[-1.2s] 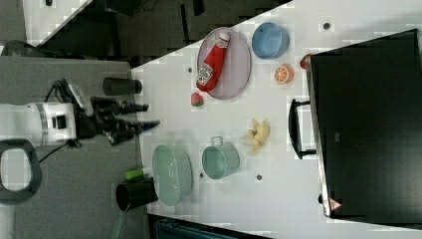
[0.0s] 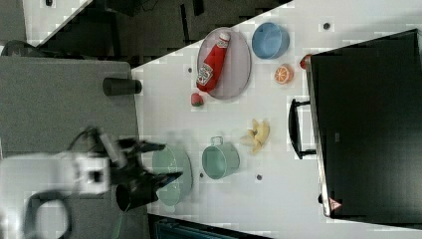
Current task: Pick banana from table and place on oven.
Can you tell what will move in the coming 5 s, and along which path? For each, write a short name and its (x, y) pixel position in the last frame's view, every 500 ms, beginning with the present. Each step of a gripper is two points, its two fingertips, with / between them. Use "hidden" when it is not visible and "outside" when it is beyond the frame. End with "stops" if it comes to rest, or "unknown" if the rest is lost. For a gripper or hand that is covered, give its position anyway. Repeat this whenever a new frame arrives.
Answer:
peeled yellow toy banana: (257, 135) (257, 135) (257, 135) (257, 137) (256, 139) (239, 137) (204, 140) (164, 153) (222, 153) (281, 153) (327, 153)
black robot gripper: (166, 147)/(183, 174) (200, 141)/(215, 166) (234, 135)/(248, 158) (248, 134)/(261, 151) (250, 136)/(261, 146) (236, 134)/(246, 140) (200, 136)/(212, 143) (157, 148)/(173, 156) (215, 147)/(231, 156) (272, 146)/(290, 157) (309, 144)/(328, 156)

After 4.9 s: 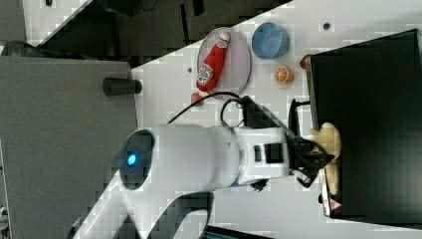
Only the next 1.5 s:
peeled yellow toy banana: (325, 153) (331, 151) (338, 149) (344, 147)
black robot gripper: (316, 146)/(334, 157) (285, 137)/(307, 151) (253, 127)/(279, 145) (221, 118)/(252, 138)

